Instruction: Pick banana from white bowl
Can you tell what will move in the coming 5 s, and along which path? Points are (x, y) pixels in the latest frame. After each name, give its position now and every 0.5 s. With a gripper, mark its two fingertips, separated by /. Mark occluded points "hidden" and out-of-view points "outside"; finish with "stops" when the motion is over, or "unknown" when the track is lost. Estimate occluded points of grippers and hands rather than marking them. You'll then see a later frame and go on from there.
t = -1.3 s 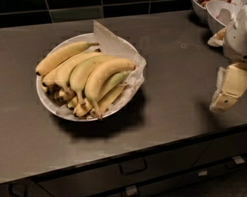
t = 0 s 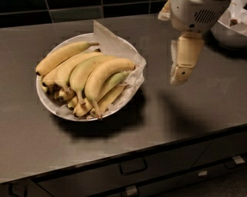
robot gripper: (175, 83)/(161, 17) (170, 82)/(155, 17) (159, 80)/(143, 18) (149, 79)/(132, 23) (140, 78)/(124, 30) (133, 79)/(119, 37) (131, 82)/(118, 42) (129, 79)/(117, 46) (127, 75)/(116, 47) (124, 72)/(116, 48) (125, 73)/(116, 51)

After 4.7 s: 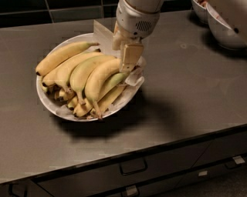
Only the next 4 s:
yellow banana: (103, 78) (103, 78) (103, 78) (103, 78) (103, 78) (103, 80) (102, 81) (103, 74) (108, 63)
robot gripper: (124, 72)/(116, 48) (124, 73)/(116, 52) (124, 73)/(117, 56) (124, 74)/(117, 57) (124, 75)/(117, 59) (123, 75)/(118, 61) (123, 75)/(118, 62) (123, 64)/(117, 48) (128, 51)/(121, 33)

